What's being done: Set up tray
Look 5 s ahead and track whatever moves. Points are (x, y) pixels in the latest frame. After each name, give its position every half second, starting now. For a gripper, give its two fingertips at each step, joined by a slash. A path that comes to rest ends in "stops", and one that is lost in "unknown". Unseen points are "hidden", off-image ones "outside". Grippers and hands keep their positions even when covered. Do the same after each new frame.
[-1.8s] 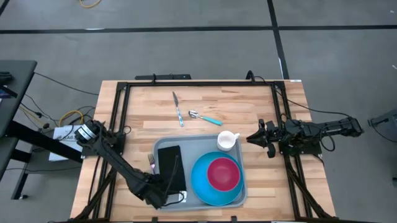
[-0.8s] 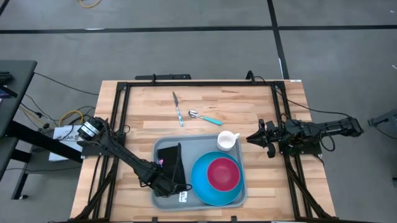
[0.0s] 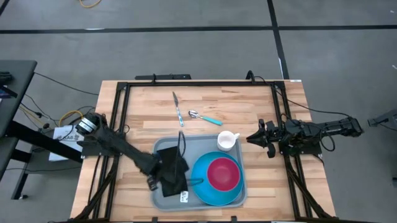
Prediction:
robot's left gripper: (177, 177)/(174, 179) (199, 128)/(199, 132) (211, 111)/(211, 115) (207, 109)/(207, 112) (206, 112)/(206, 115) (213, 112)/(212, 114) (208, 116)/(208, 118) (209, 119)/(209, 121) (210, 119)/(209, 122) (211, 116)/(209, 122) (209, 120)/(208, 125)

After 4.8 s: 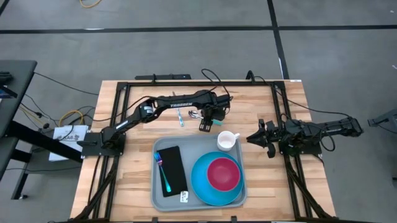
spoon with teal handle: (205, 118) (202, 119) (201, 120) (194, 116) hidden hidden (153, 166) (161, 166) (167, 170) (170, 171) (171, 171)
robot's left gripper: (211, 118)/(210, 124) (209, 119)/(207, 124) (207, 121)/(207, 122) (201, 119)/(201, 120) (197, 153)/(196, 155) (171, 173)/(169, 174) (152, 173)/(150, 174) (163, 172)/(161, 173) (169, 176)/(168, 176) (173, 177)/(172, 178) (177, 174)/(170, 176)

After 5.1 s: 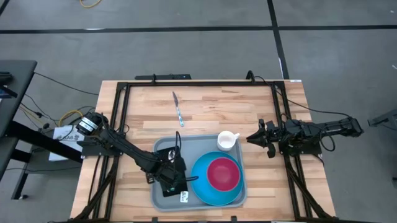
table knife: (178, 109) (178, 109) (178, 109) (178, 109) (178, 109) (178, 109) (178, 109) (178, 109) (179, 109) (181, 109) (186, 114)
robot's left gripper: (176, 174)/(170, 176) (193, 151)/(192, 159) (183, 103)/(189, 103) (179, 102)/(184, 101) (180, 110)/(185, 108) (180, 114)/(185, 112) (178, 114)/(183, 112) (180, 119)/(185, 117) (181, 120)/(183, 119) (183, 118)/(184, 118) (187, 125)/(188, 125)

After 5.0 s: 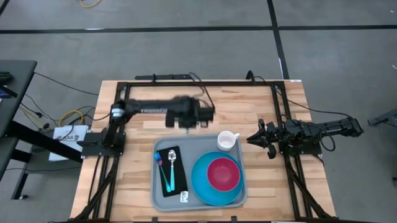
table knife: (186, 114) (184, 142) (185, 160) (185, 165) stops
robot's left gripper: (187, 125)/(188, 125) (186, 161)/(187, 161) (186, 179)/(187, 179) (183, 180)/(184, 180) (182, 180)/(183, 180) (182, 182)/(183, 182) (182, 179)/(183, 179) (181, 177)/(187, 176) (199, 147)/(205, 149) (184, 124)/(189, 127) (175, 122)/(176, 123)

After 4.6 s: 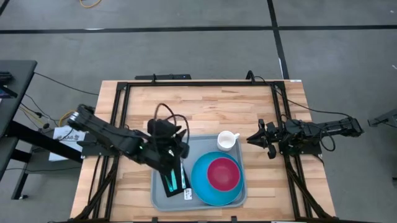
robot's left gripper: (183, 126)/(187, 128) (172, 120)/(173, 121) (158, 116)/(158, 117) (155, 118)/(155, 119) (151, 119)/(151, 120) (152, 124)/(152, 126) (154, 135)/(154, 136) stops

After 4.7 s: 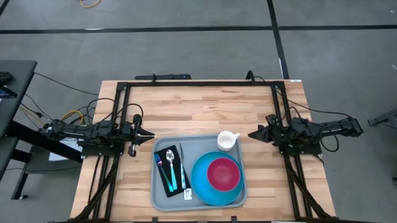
robot's right gripper: (249, 137)/(248, 137) (244, 135)/(244, 134) (206, 135)/(207, 134) (189, 150)/(190, 149) (183, 158)/(184, 157) (174, 158)/(175, 157) (178, 153)/(181, 152) (182, 162)/(185, 161) (180, 160)/(183, 158) (197, 147)/(199, 144) (216, 148)/(216, 145)

